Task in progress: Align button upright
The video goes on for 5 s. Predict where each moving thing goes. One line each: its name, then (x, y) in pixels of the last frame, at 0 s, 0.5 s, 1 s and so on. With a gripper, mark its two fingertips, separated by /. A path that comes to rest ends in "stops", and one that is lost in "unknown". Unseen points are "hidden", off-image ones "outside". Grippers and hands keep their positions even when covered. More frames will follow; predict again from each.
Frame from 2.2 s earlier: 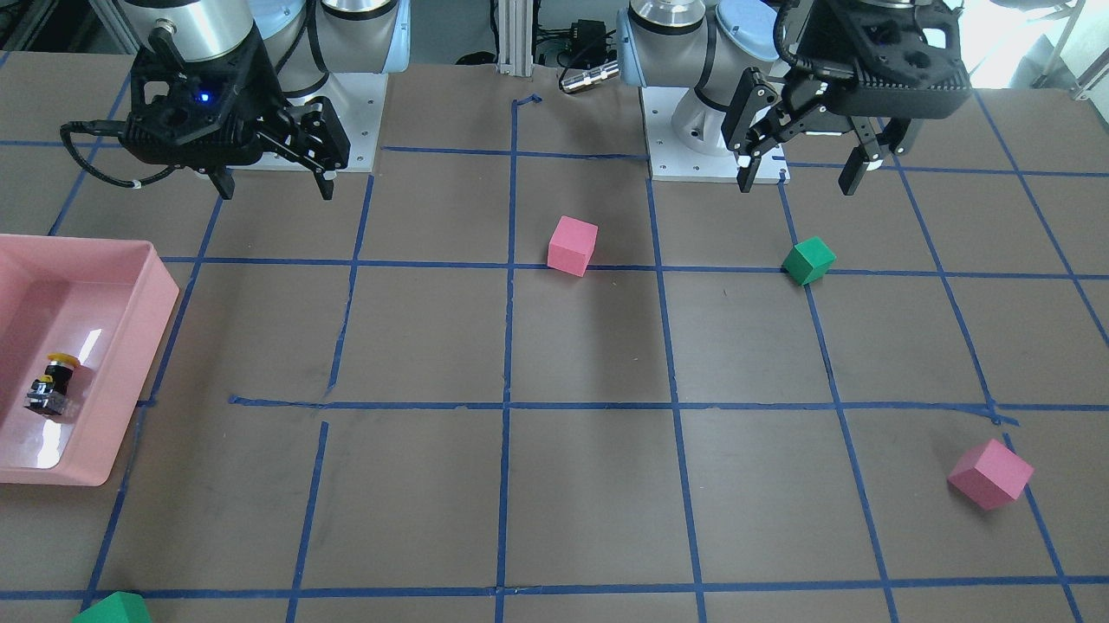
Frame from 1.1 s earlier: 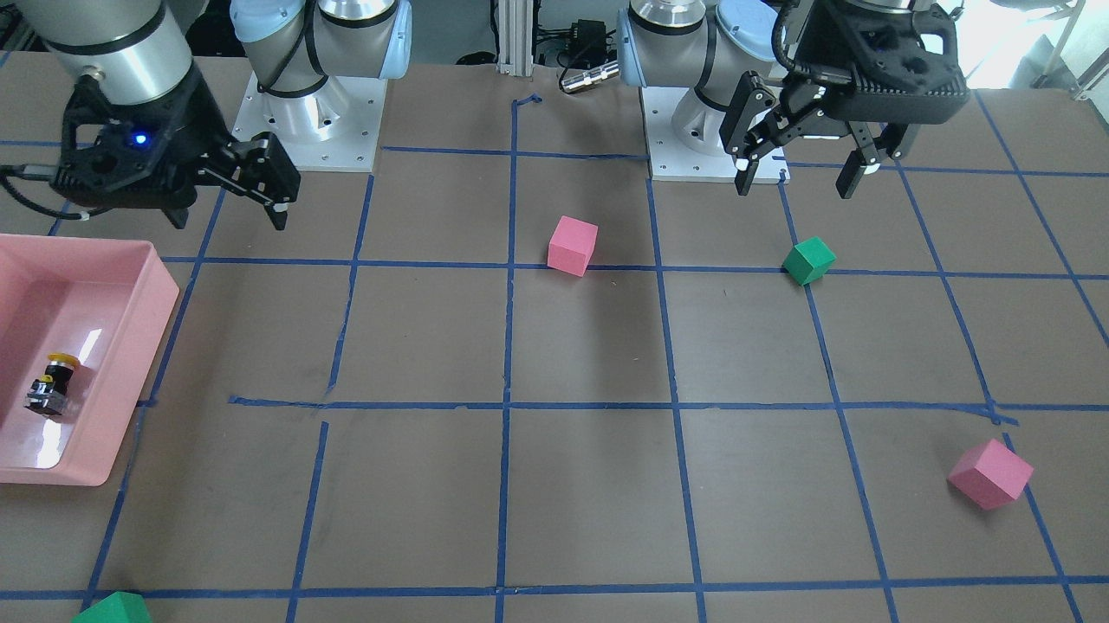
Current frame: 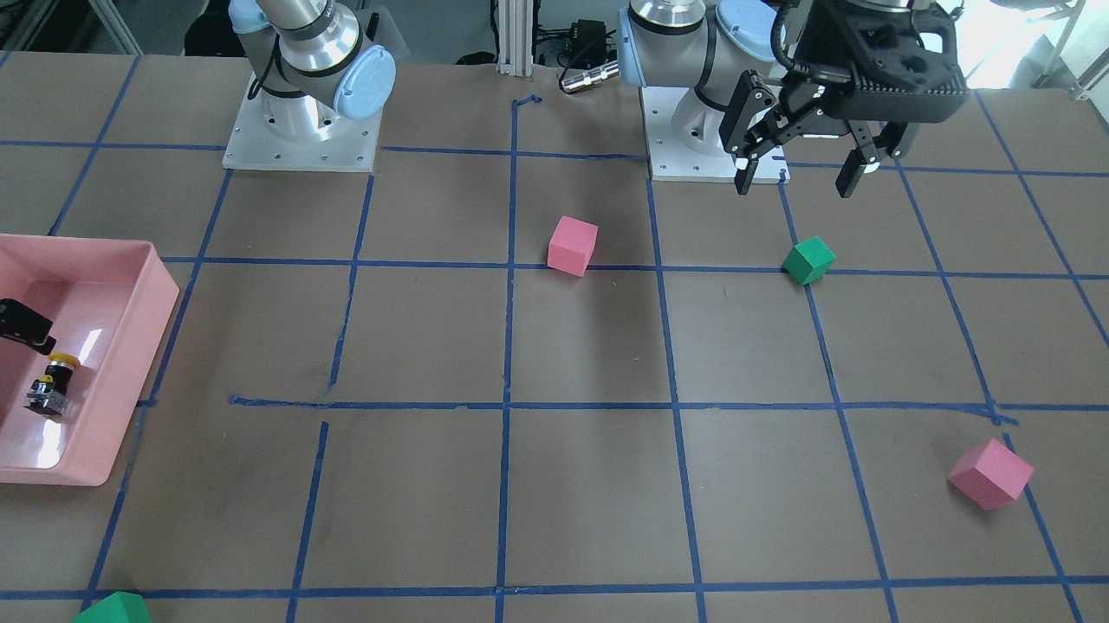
yellow-capped black push button: (52, 384) (52, 384) (52, 384) (52, 384) (52, 384) (52, 384) (53, 384) (54, 384) (55, 384) (36, 371) (96, 375)
robot's right gripper: (48, 349)/outside (59, 349)/outside (61, 364)/outside (61, 390)/outside (64, 400)/(1, 393) (74, 399)/(12, 393) (78, 398)/(16, 392) (81, 393)/(28, 389) (71, 389)/(48, 388) (53, 379)/(29, 378) (36, 376)/(7, 376)

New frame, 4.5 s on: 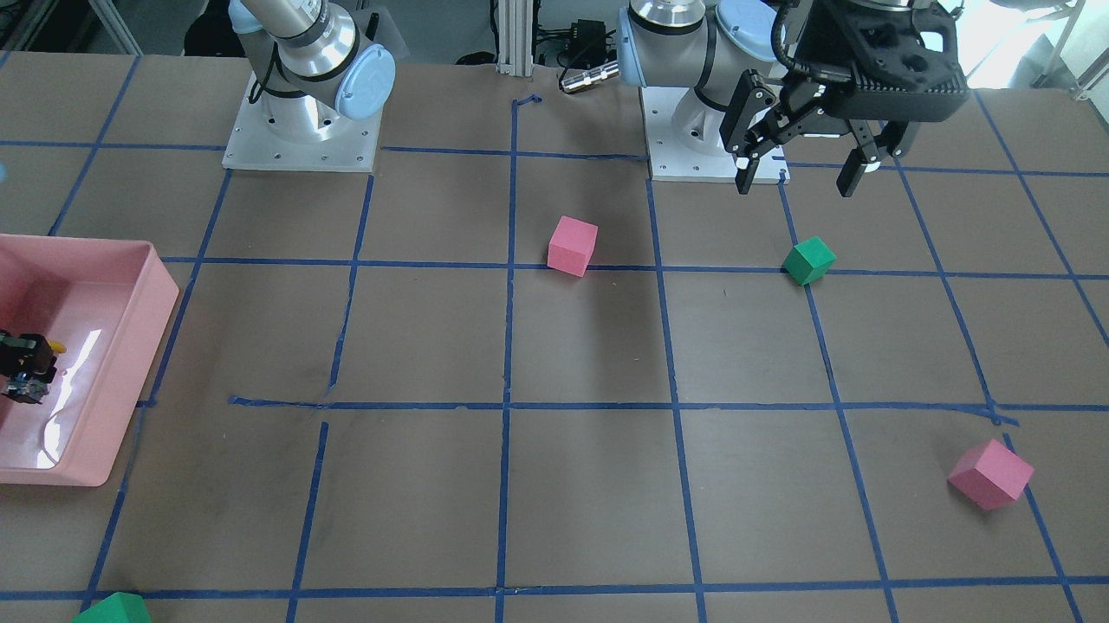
yellow-capped black push button: (35, 370) (100, 376) (174, 381) (359, 387) (515, 391) stops
robot's right gripper: (51, 378)/(27, 377) (38, 377)/(9, 377) (237, 381)/(207, 380) (471, 371)/(446, 369) (532, 388)/(509, 387) (533, 395)/(511, 395) (525, 389)/(504, 389) (531, 387)/(509, 388) (530, 384)/(509, 386) (530, 386)/(507, 387) (551, 379)/(490, 384)

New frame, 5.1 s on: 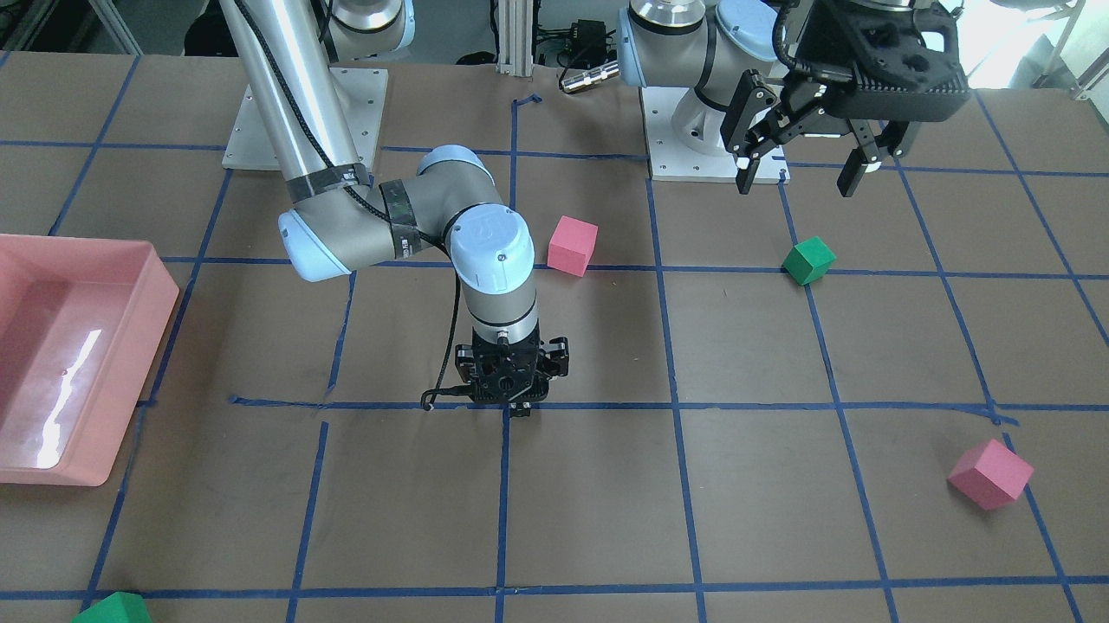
robot's left gripper: (836, 193)/(743, 191) (837, 191)/(744, 189) (829, 216)/(738, 214) (742, 276)/(664, 277) (637, 295)/(568, 299) (587, 331)/(522, 339) (547, 345)/(486, 347) (543, 361)/(488, 359) (546, 368)/(495, 369) (534, 377)/(502, 377) (529, 379)/(501, 379)
robot's right gripper: (550, 376)/(486, 382) (436, 309)/(357, 313) (333, 213)/(241, 214) (328, 206)/(236, 206) (330, 215)/(238, 215) (332, 220)/(241, 220) (335, 227)/(246, 227) stops

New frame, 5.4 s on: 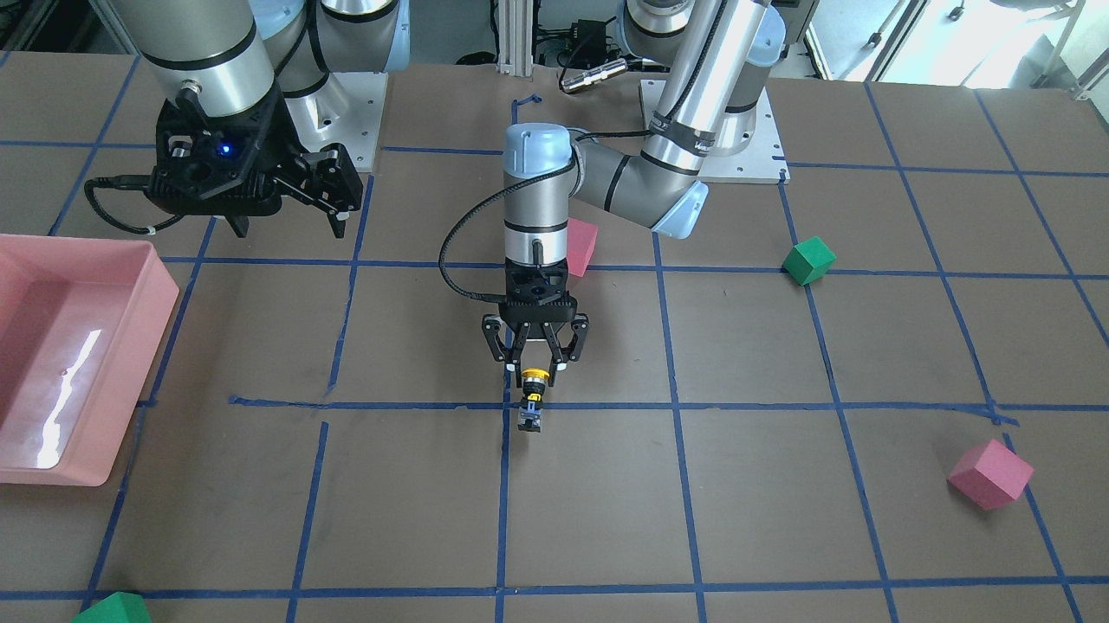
yellow-capped black push button: (532, 400) (531, 386) (528, 374) (506, 379) (505, 383) (503, 390) stops
robot's left gripper: (543, 387)/(514, 388) (567, 385)/(537, 388) (528, 353)/(502, 367) (500, 355)/(484, 378) (496, 356)/(482, 381) (500, 360)/(479, 397) (510, 352)/(476, 407) (551, 288)/(501, 333) (656, 197)/(589, 221) (747, 189)/(663, 202) (810, 216)/(720, 223)

